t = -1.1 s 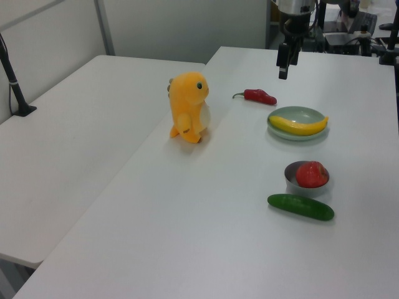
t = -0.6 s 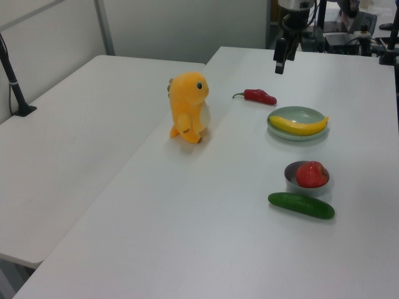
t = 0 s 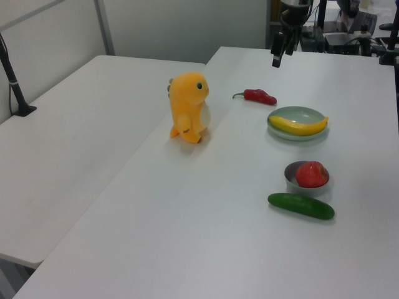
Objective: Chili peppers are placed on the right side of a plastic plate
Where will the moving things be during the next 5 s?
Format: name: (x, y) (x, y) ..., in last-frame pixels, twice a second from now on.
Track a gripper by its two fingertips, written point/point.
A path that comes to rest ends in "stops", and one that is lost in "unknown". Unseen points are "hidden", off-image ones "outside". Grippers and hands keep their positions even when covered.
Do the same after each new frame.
red chili pepper: (258, 97) (258, 97) (258, 97) (258, 97) (258, 97) (258, 96) (258, 95) (269, 92) (287, 93) (296, 99) (297, 103)
gripper: (288, 55)/(276, 66) (289, 60)/(277, 73) (287, 72)/(276, 86) (279, 73)/(269, 87) (270, 80)/(259, 93) (266, 89)/(255, 101) (262, 92)/(257, 98) (271, 88)/(267, 95) (290, 90)/(289, 97) (297, 87)/(295, 99) (296, 83)/(294, 99)

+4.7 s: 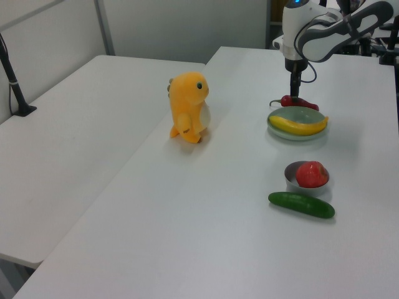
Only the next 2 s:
gripper: (297, 84)/(295, 100) (293, 71)/(286, 85) (296, 47)/(288, 59) (300, 43)/(291, 54) (296, 47)/(286, 57)

